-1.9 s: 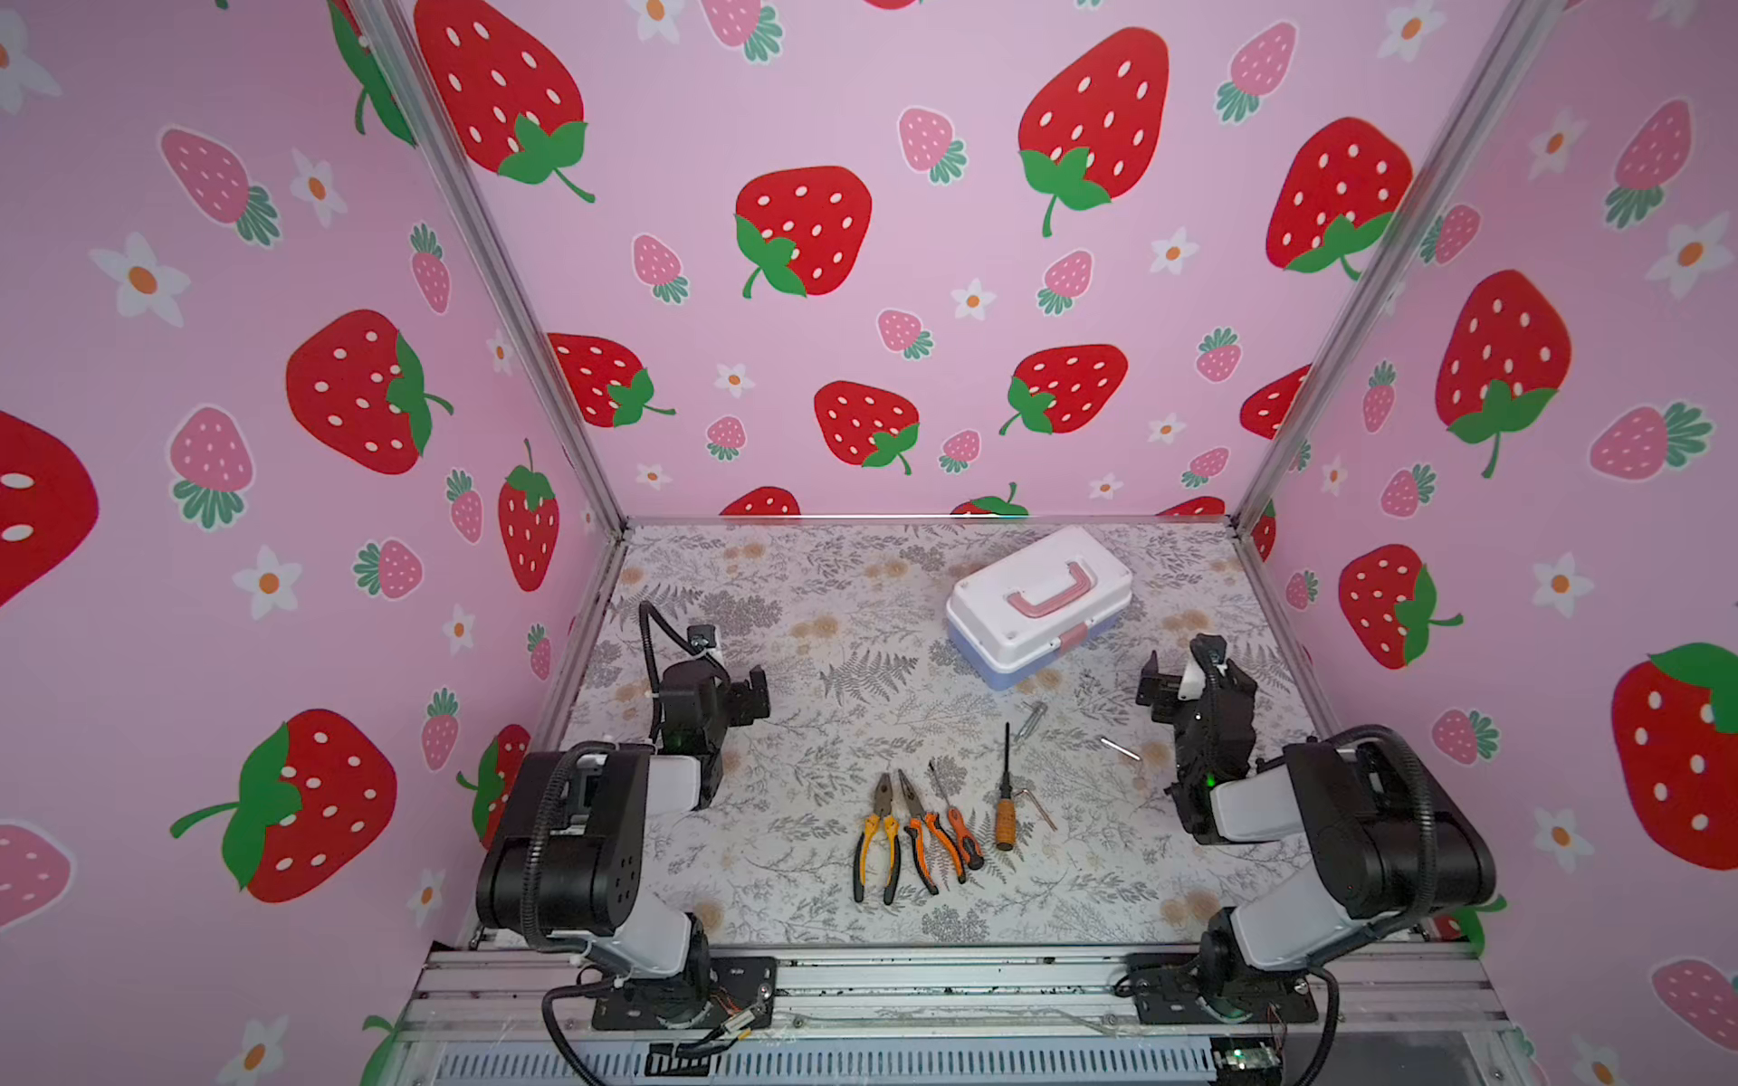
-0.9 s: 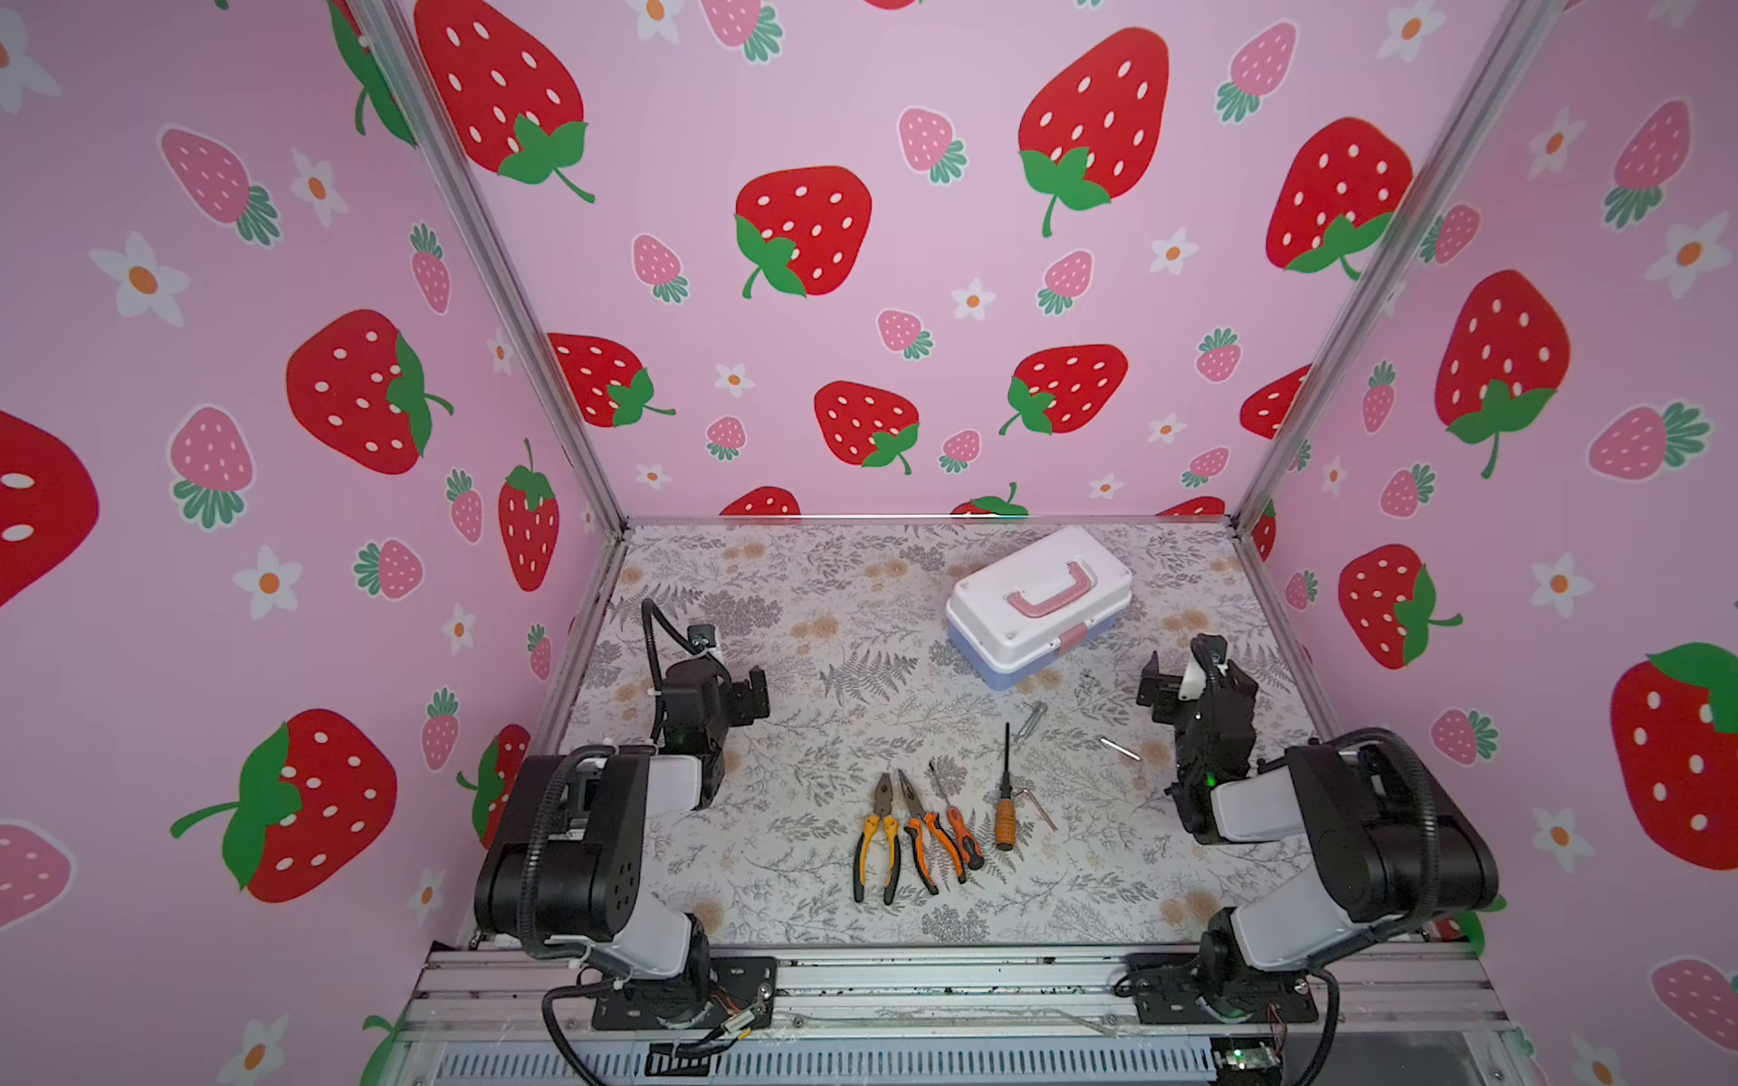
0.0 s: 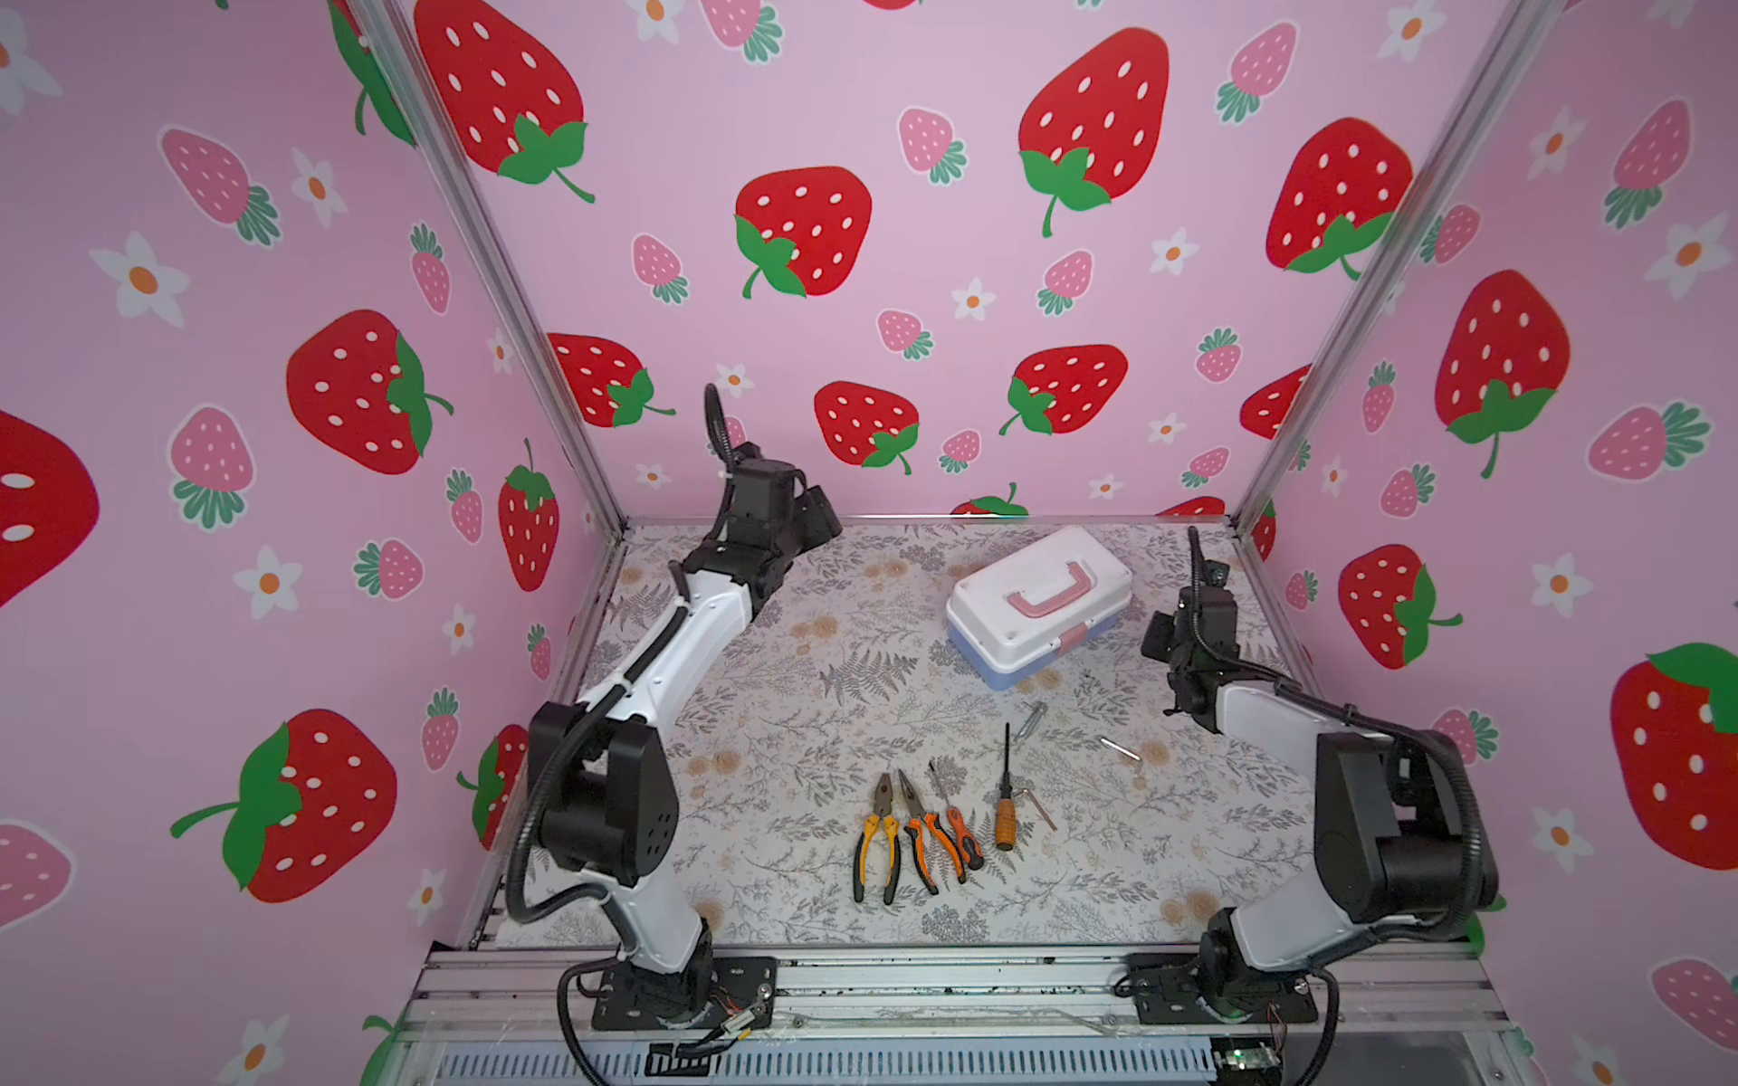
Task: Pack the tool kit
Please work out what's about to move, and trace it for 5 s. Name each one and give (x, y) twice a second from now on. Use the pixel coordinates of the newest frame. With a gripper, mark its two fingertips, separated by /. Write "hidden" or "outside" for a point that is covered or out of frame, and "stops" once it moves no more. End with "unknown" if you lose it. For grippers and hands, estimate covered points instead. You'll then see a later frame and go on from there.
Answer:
white and blue toolbox: (1037, 605) (1031, 605) (985, 601) (940, 614) (933, 615) (925, 615) (915, 611) stops
robot's left gripper: (784, 523)/(829, 503) (924, 541)/(970, 532) (946, 567)/(1001, 560) (894, 586)/(953, 584) (885, 594)/(941, 596) (881, 602)/(931, 602) (865, 603)/(912, 596) stops
robot's right gripper: (1174, 618)/(1174, 618) (1127, 574)/(1127, 574) (1051, 553)/(1051, 553) (984, 597)/(984, 597) (997, 593)/(1003, 597) (982, 607)/(986, 621) (964, 598)/(964, 615) (955, 600)/(956, 611) stops

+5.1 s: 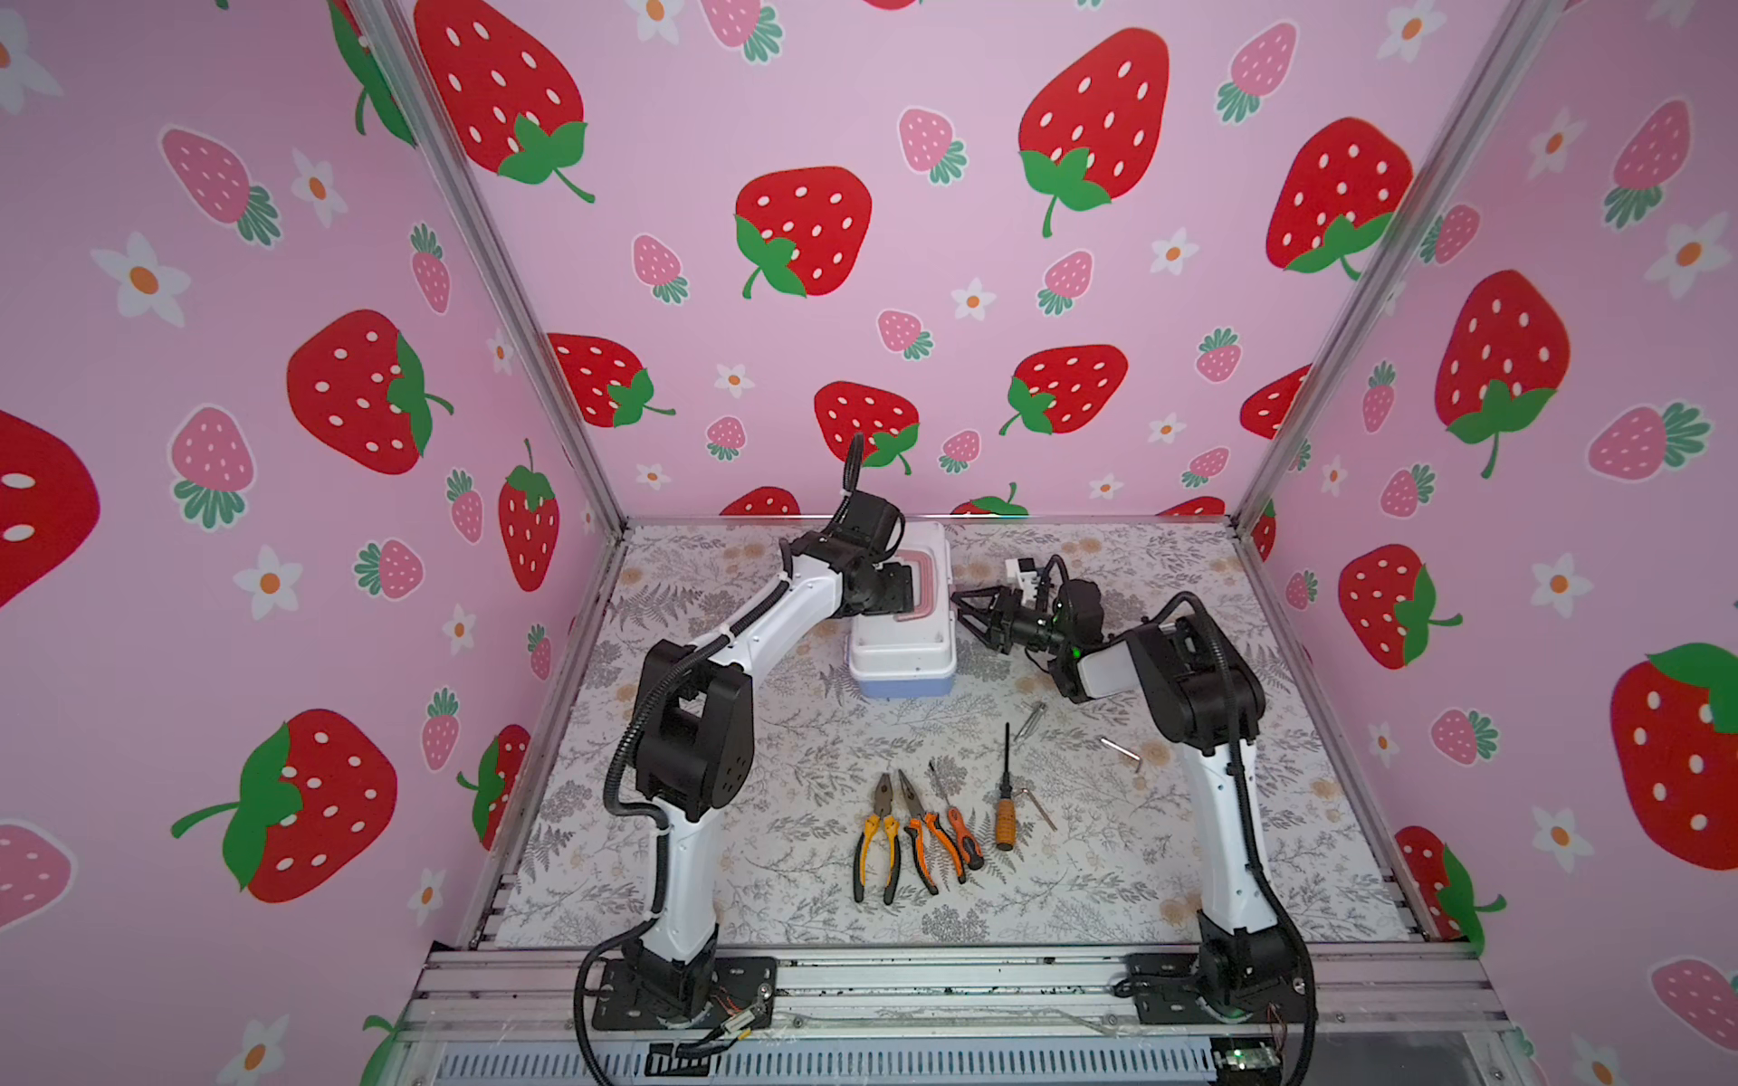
robot's right gripper: (950, 597)/(950, 613) (954, 580)/(964, 591) (948, 611)/(950, 625) (945, 608)/(943, 628) (942, 608)/(941, 626) (946, 605)/(956, 619) (1006, 576)/(1026, 591) (1022, 591)/(1033, 599) (954, 607)/(954, 607) (938, 610)/(938, 610) (909, 594)/(909, 595)

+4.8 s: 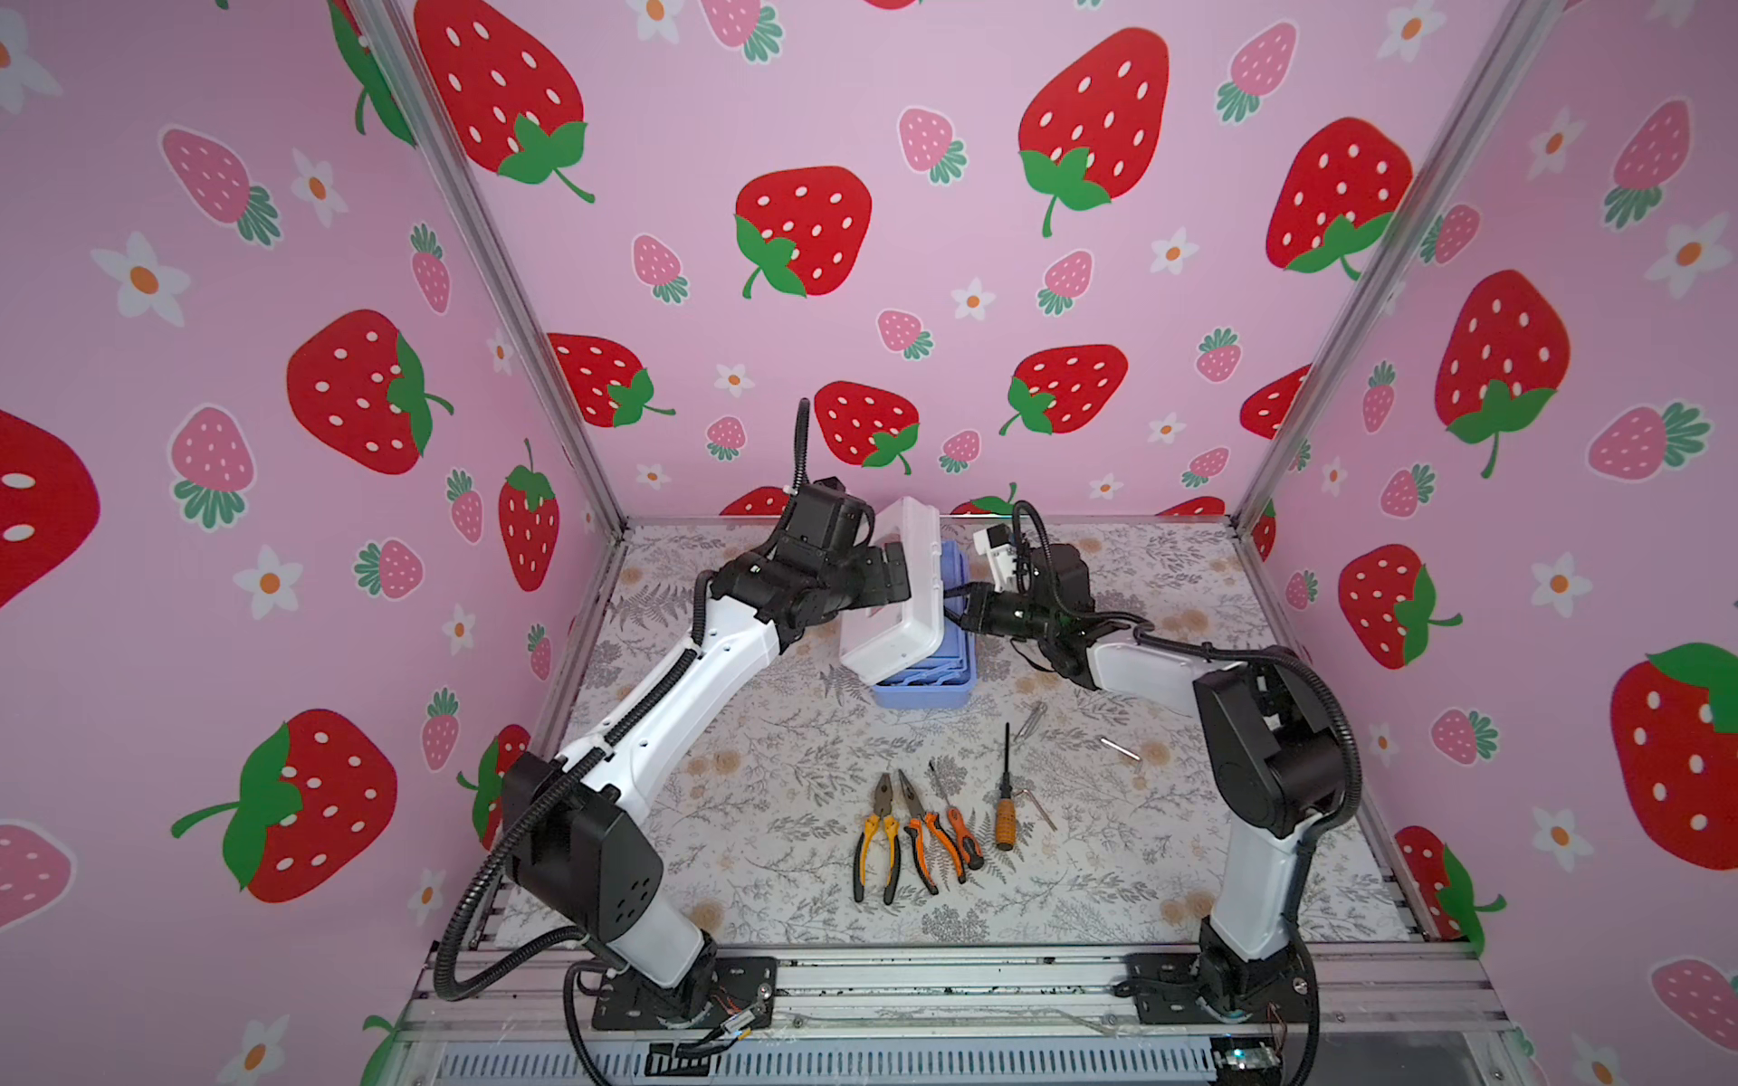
yellow-handled pliers: (877, 839) (877, 839) (877, 839) (877, 839) (877, 839) (877, 839) (877, 839) (877, 839) (879, 837) (891, 776) (898, 730)
robot's left gripper: (836, 580)/(903, 570) (864, 608)/(931, 621) (848, 606)/(893, 612) (808, 628)/(843, 615) (785, 671)/(829, 645) (784, 699)/(831, 674) (808, 791)/(849, 786) (822, 863)/(869, 864) (862, 855)/(869, 855) (865, 793)/(874, 794) (862, 757)/(871, 757)
robot's right gripper: (925, 600)/(926, 601) (899, 599)/(900, 599) (929, 593)/(931, 594) (974, 604)/(977, 605) (973, 631)/(976, 632) (980, 639)/(985, 641) (974, 681)/(983, 680) (998, 749)/(1011, 748) (997, 751)/(1012, 749) (956, 760)/(985, 752) (904, 764)/(931, 753)

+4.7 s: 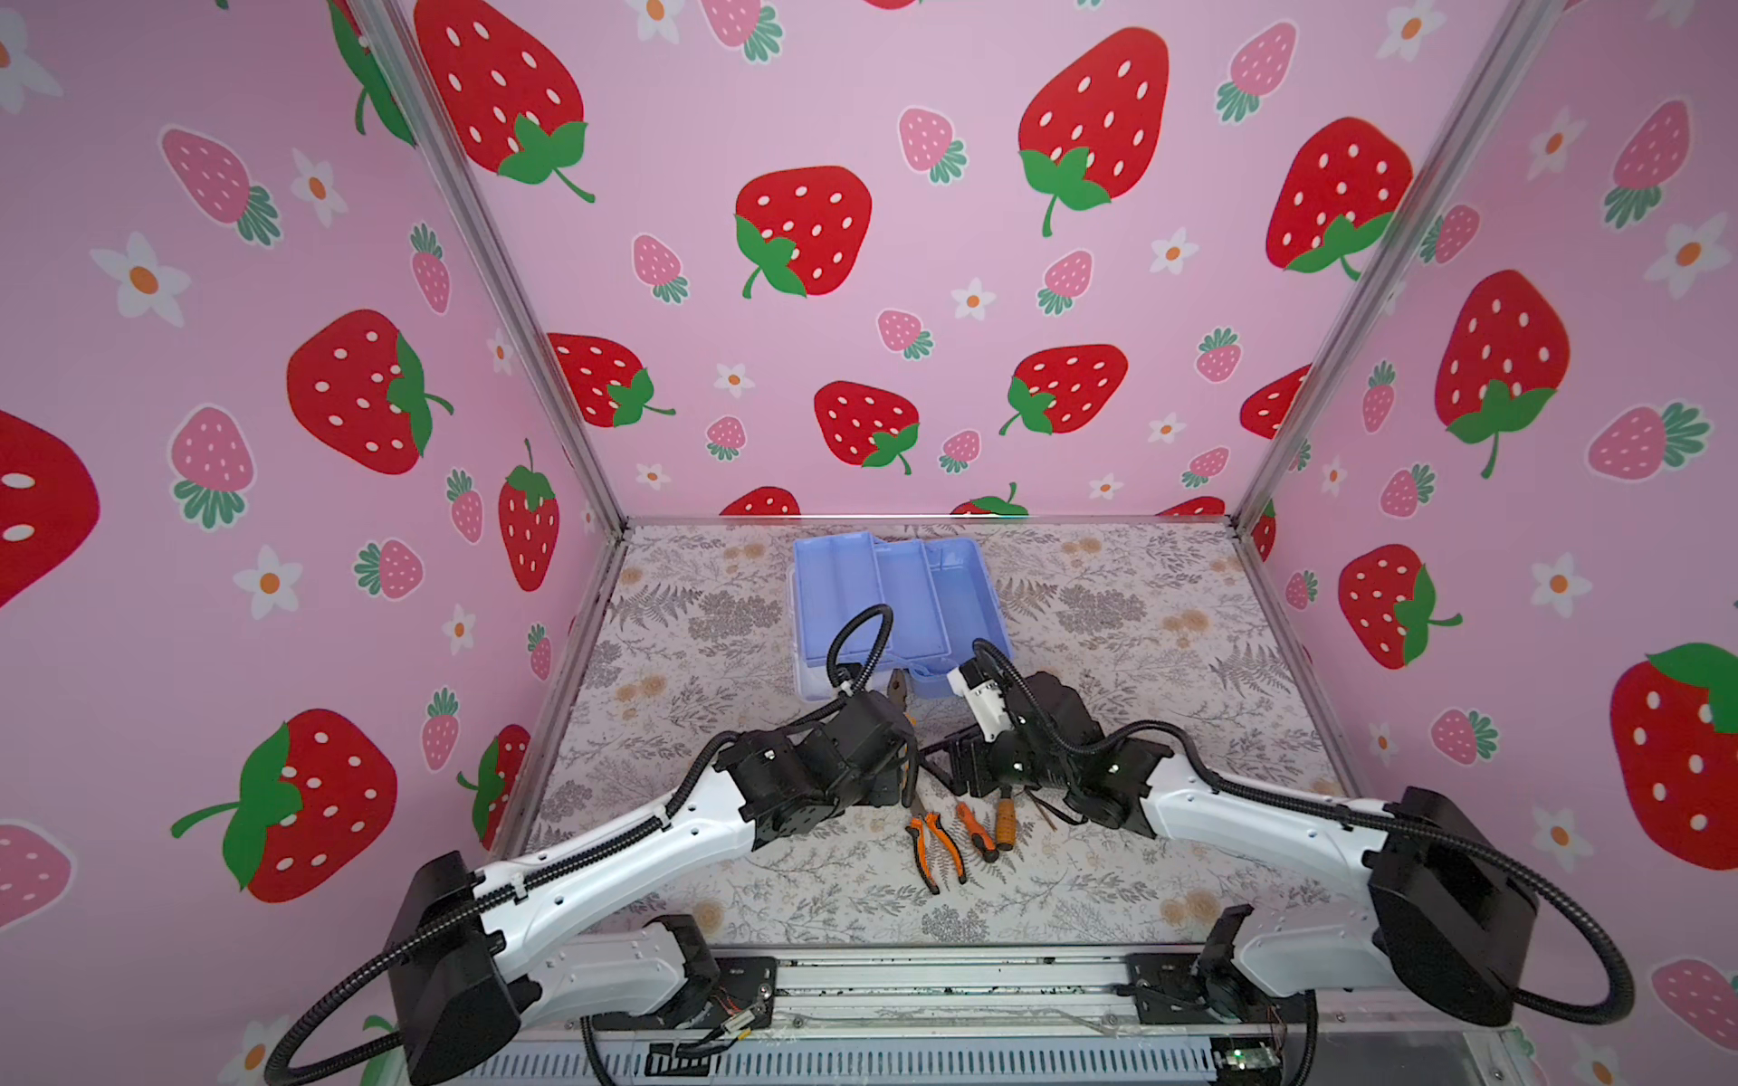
yellow-handled pliers: (899, 736) (898, 727) (897, 718) (894, 694) (936, 644) (955, 625) (964, 617) (956, 624) (949, 634) stops
robot's left gripper: (872, 760)/(881, 760) (860, 746)/(869, 746) (867, 737)/(875, 737) (877, 725)/(887, 724) (899, 676)/(951, 673) (871, 693)/(897, 689) (843, 698)/(869, 693) (838, 704)/(864, 698) (841, 714)/(875, 706) (852, 752)/(888, 748) (850, 753)/(885, 749)
robot's right gripper: (916, 759)/(942, 748) (906, 748)/(932, 738) (895, 723)/(919, 711) (889, 717)/(896, 715) (967, 634)/(975, 633) (981, 602)/(990, 602) (951, 614)/(959, 614) (928, 613)/(939, 614) (929, 609)/(946, 610) (973, 573)/(973, 573) (937, 643)/(937, 643)

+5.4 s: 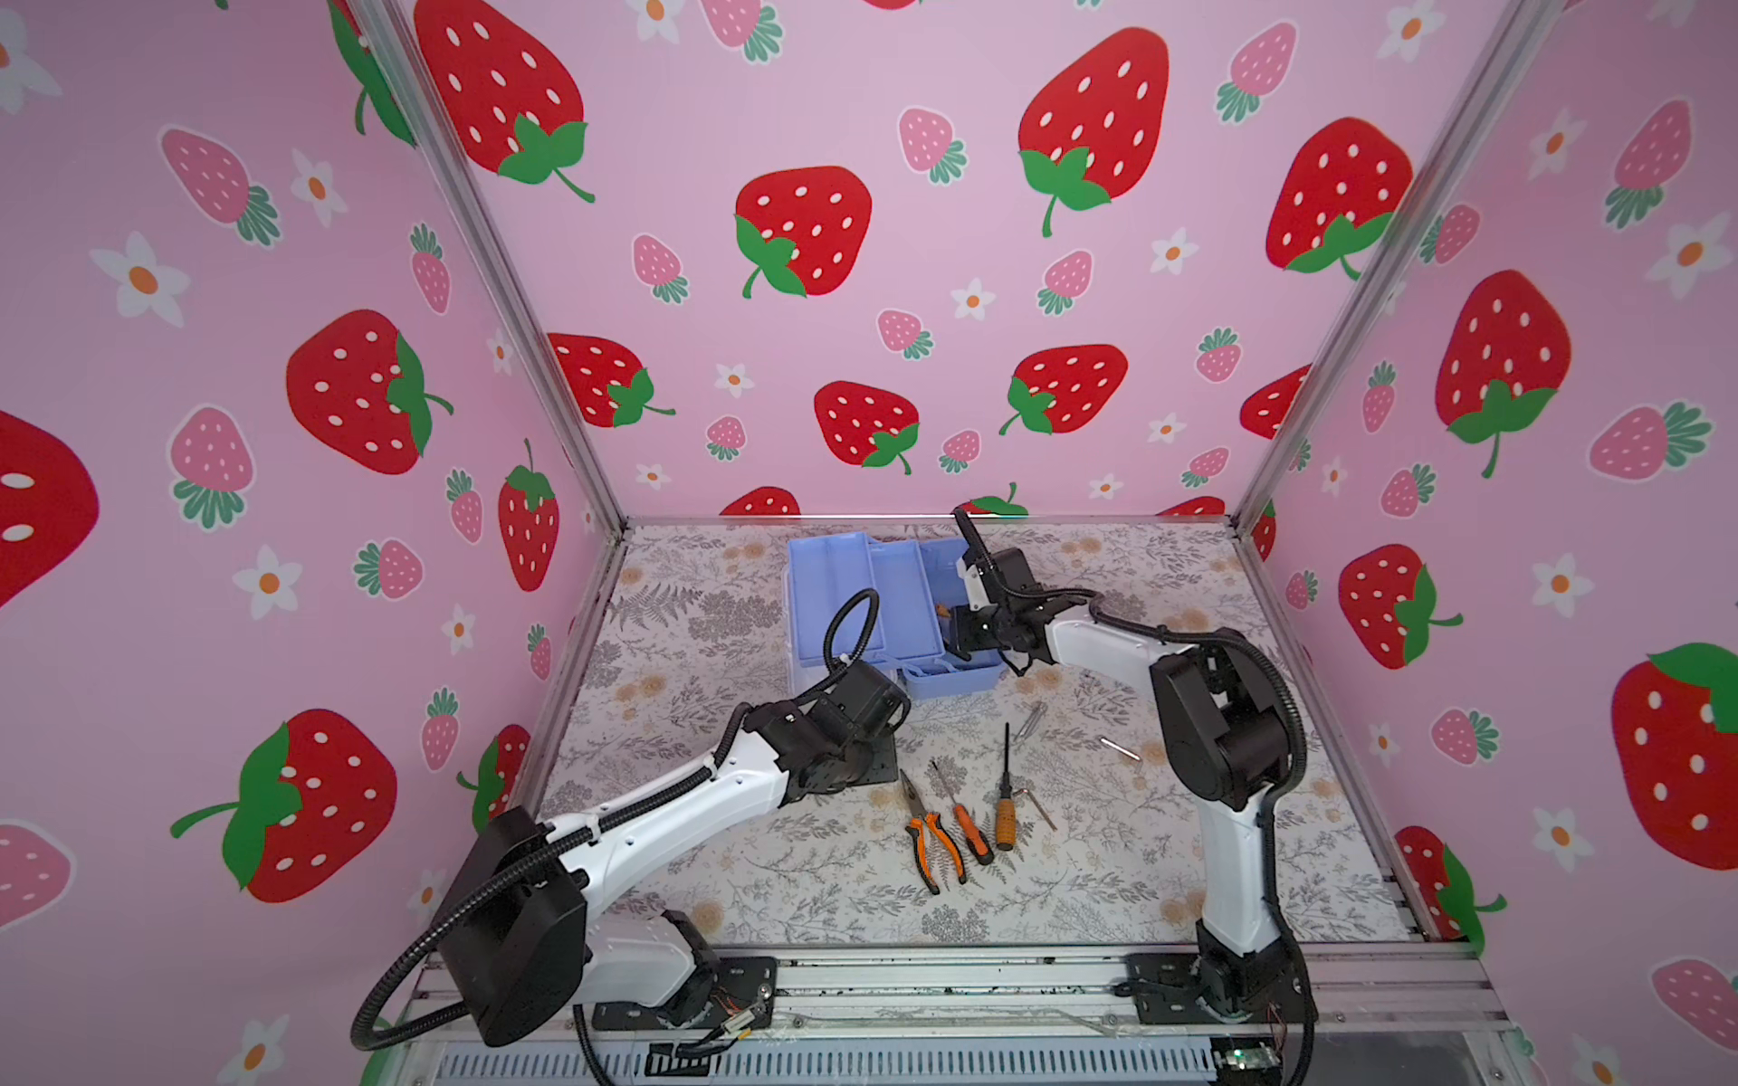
orange long-nose pliers: (931, 836) (931, 836) (931, 836) (931, 839) (920, 794) (936, 740) (957, 686) (978, 632) (994, 595) (958, 612) (963, 615)
robot's left gripper: (853, 758)/(889, 754) (878, 786)/(918, 786) (890, 828)/(930, 831) (907, 855)/(921, 856) (897, 812)/(905, 812) (894, 785)/(903, 786) (885, 774)/(893, 774) (914, 682)/(971, 683) (847, 698)/(900, 687) (832, 716)/(884, 703) (823, 726)/(875, 710)
robot's right gripper: (951, 626)/(951, 626) (973, 617)/(973, 617) (999, 628)/(999, 628) (1008, 643)/(1010, 643) (989, 654)/(1002, 653) (910, 736)/(928, 726) (896, 744)/(904, 739) (962, 632)/(973, 630) (1002, 576)/(1015, 574) (959, 575)/(972, 570) (949, 586)/(961, 581)

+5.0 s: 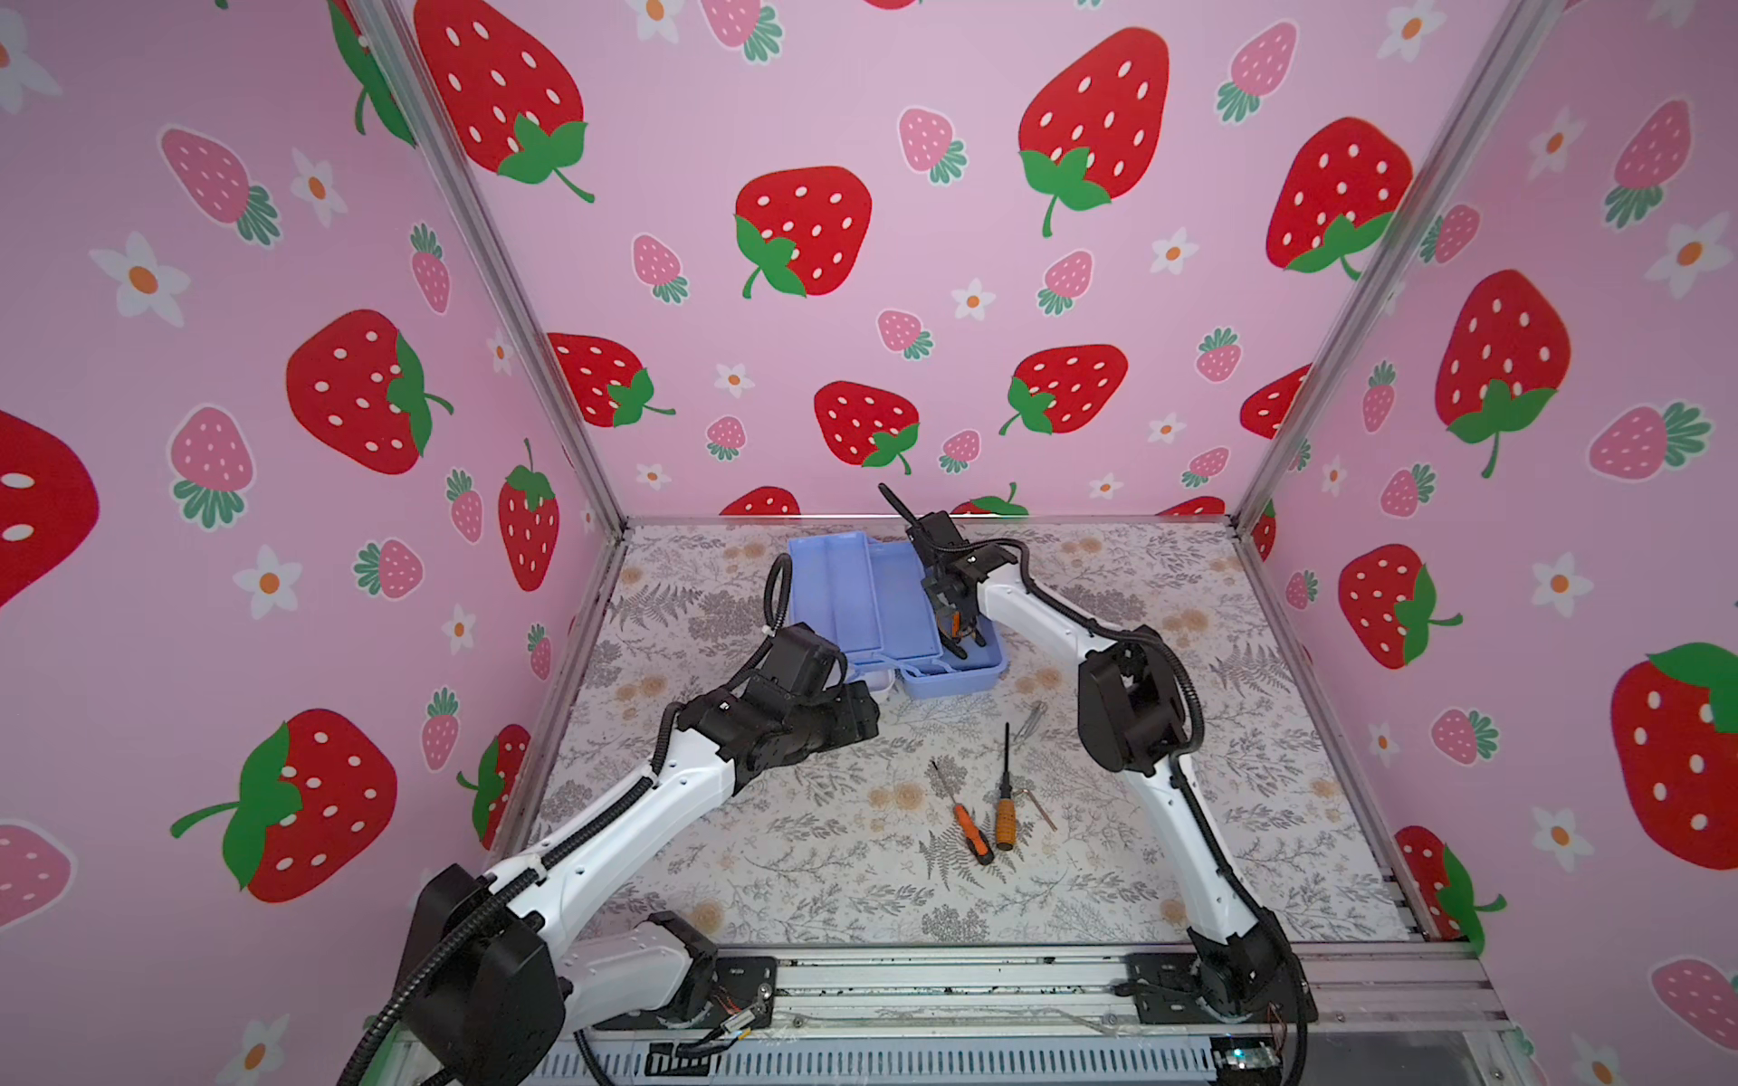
robot's right gripper: (951, 585)/(963, 580) (921, 596)/(932, 595) (932, 593)/(943, 592) (962, 570)/(975, 566) (937, 569)/(949, 562) (925, 585)/(937, 578) (931, 585)/(951, 579) (945, 592)/(946, 591) (941, 631)/(941, 631) (964, 625)/(964, 625) (989, 589)/(989, 589)

